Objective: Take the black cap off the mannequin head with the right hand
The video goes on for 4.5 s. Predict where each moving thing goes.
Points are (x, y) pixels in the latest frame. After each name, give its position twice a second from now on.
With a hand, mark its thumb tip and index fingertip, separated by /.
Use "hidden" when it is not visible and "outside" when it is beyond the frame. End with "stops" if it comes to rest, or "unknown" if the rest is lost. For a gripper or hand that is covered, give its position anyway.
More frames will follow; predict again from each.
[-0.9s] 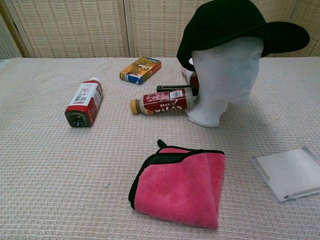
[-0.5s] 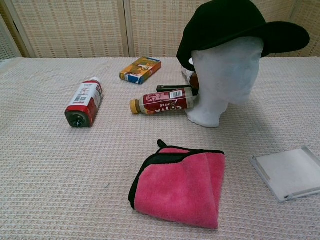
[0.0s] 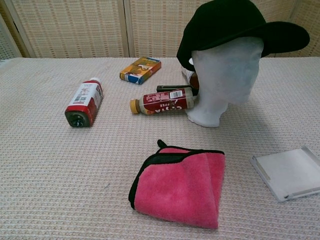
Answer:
black baseball cap: (236, 31) (236, 31) (236, 30) (234, 24) (229, 15) (222, 12) (247, 5) (295, 38) (295, 71) (292, 89)
right five-fingered robot hand: outside outside (286, 42)/(286, 42) (273, 22)/(273, 22) outside outside outside outside (310, 49)/(301, 34) (298, 80)/(282, 66)

